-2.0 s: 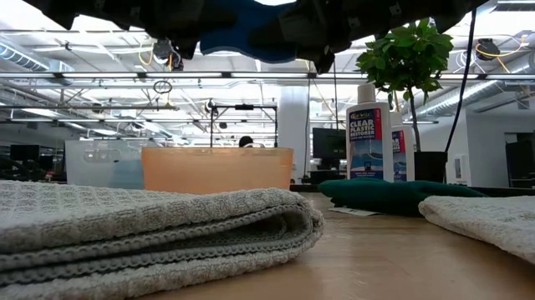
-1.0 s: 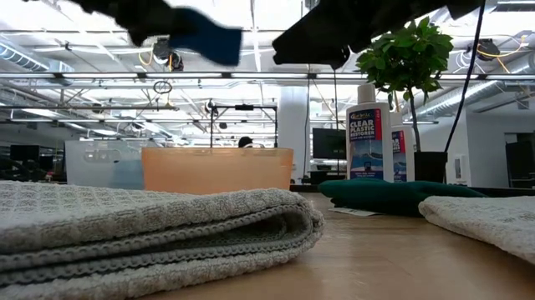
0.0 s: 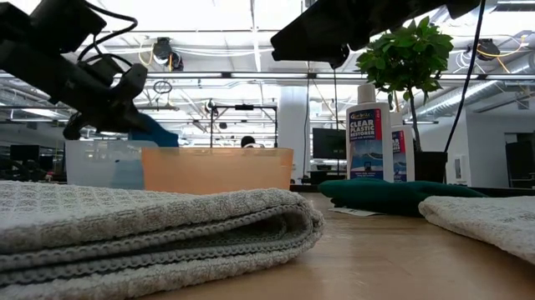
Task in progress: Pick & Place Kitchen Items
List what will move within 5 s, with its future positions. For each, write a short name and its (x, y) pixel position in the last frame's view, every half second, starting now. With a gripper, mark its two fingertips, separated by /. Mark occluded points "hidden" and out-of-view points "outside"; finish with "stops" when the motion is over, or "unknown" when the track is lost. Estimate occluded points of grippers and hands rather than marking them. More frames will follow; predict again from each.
blue folded cloth: (149, 139) (149, 141) (146, 146) (143, 151) (140, 155) (137, 159) stops
robot's left gripper: (151, 130)/(153, 129) (152, 129)/(153, 129) (146, 141)/(156, 136) (145, 142)/(161, 134) (149, 139)/(164, 134) (148, 140)/(161, 138) (144, 130)/(160, 129) (160, 117)/(173, 111) (154, 40)/(145, 17) (125, 51)/(118, 41) (117, 64)/(112, 52)

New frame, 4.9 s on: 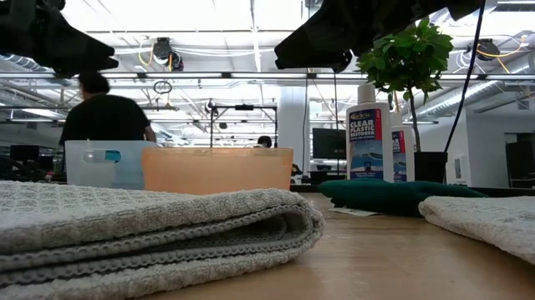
robot's left gripper: (119, 63)/(115, 51) (115, 62)/(105, 47) (109, 45)/(85, 23) (115, 48)/(88, 25) (126, 64)/(103, 43) (128, 65)/(107, 48) stops
robot's right gripper: (273, 44)/(274, 54) (274, 46)/(275, 56) (272, 46)/(274, 56) (289, 29)/(290, 40) (355, 46)/(351, 59) (344, 11)/(339, 28) (371, 36)/(366, 63) (424, 155)/(431, 166) (427, 183)/(434, 202) (425, 182)/(430, 200) (419, 196)/(421, 211)

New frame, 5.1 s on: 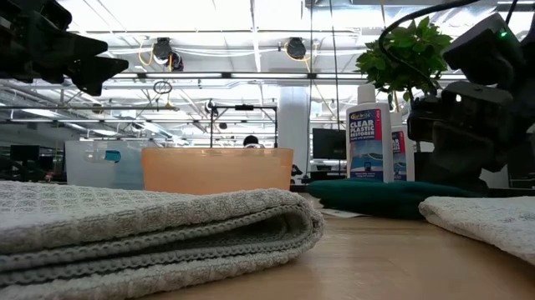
dark green napkin with tag: (390, 197) (390, 192) (376, 160) (363, 99) (433, 123) (378, 96) (321, 72) (300, 70) (295, 70) (293, 69) (299, 85)
robot's left gripper: (128, 64)/(107, 47) (128, 64)/(107, 47) (128, 56)/(107, 36) (130, 47)/(111, 21) (134, 56)/(123, 30) (134, 58)/(123, 32) (134, 57)/(122, 29) (146, 60)/(130, 29) (191, 37)/(174, 7) (252, 24)/outside (272, 17)/outside
robot's right gripper: (421, 199)/(422, 212) (426, 204)/(426, 205) (387, 122)/(387, 122) (366, 51)/(366, 51) (420, 85)/(420, 85) (381, 60)/(381, 60) (334, 32)/(334, 32) (316, 35)/(316, 35) (315, 37)/(315, 37) (313, 37)/(313, 37) (316, 48)/(316, 48)

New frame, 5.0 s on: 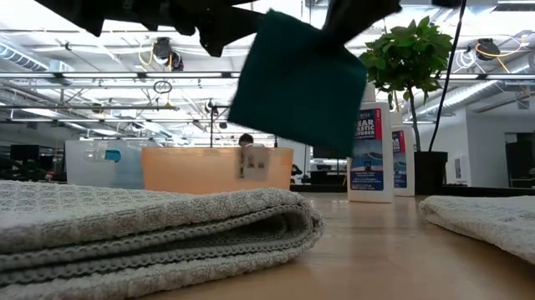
dark green napkin with tag: (299, 85) (277, 73) (270, 66) (275, 60) (277, 49) (276, 42) (273, 44) (276, 46) (275, 48) (266, 53) (255, 49)
robot's left gripper: (272, 17)/outside (268, 6)/outside (261, 30)/outside (266, 41)/(251, 11) (268, 51)/(263, 28) (273, 19)/outside (273, 27)/outside (272, 23)/outside (269, 13)/(269, 11) (251, 37)/(251, 37) (244, 28)/(244, 27)
robot's right gripper: (316, 48)/(316, 48) (297, 38)/(297, 38) (285, 31)/(285, 31) (284, 27)/(284, 27) (290, 15)/(290, 15) (294, 5)/(294, 5) (296, 3)/(296, 3) (298, 4)/(298, 4) (298, 5)/(298, 5) outside outside

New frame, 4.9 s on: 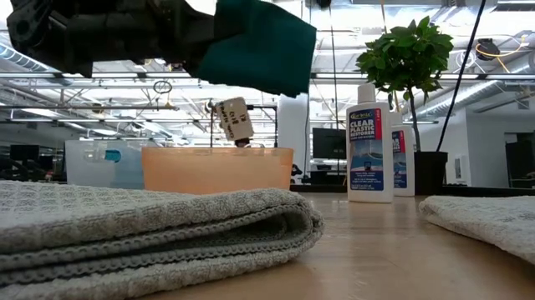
dark green napkin with tag: (255, 48) (256, 50) (257, 51) (260, 51) (261, 52) (256, 59) (254, 61) (247, 83) (237, 111) (230, 137) (228, 155)
robot's left gripper: (244, 27)/(243, 26) (245, 33)/(245, 32) (244, 30)/(244, 29) (244, 37)/(243, 32) (218, 24)/outside (255, 43)/(243, 11) (259, 53)/(251, 31) (251, 53)/(251, 52) (235, 93)/(235, 92) (225, 120)/(224, 119) (228, 163)/(228, 163)
robot's right gripper: outside outside/(263, 16) (281, 39)/(279, 51) (285, 47)/(285, 47) (290, 43)/(290, 43) (276, 48)/(276, 48) (277, 45)/(277, 45) (289, 47)/(288, 48) (320, 40)/(319, 40) (315, 38)/(315, 38) (307, 32)/(307, 32)

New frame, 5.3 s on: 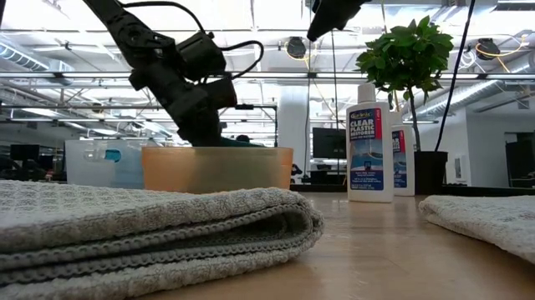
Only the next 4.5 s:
robot's left gripper: (233, 165)/(233, 165) (231, 166)/(232, 168) (229, 159)/(233, 167) (227, 168)/(234, 175) (231, 191)/(231, 193) (236, 144)/(236, 144) (193, 100)/(193, 97) (154, 58)/(152, 53) (147, 73)/(146, 69) (146, 76)/(145, 72)
robot's right gripper: (306, 31)/(306, 31) (306, 31)/(306, 31) (306, 31)/(306, 31) (301, 30)/(301, 30) (309, 59)/(308, 60) (309, 56)/(309, 57) (359, 3)/(359, 3) outside outside outside

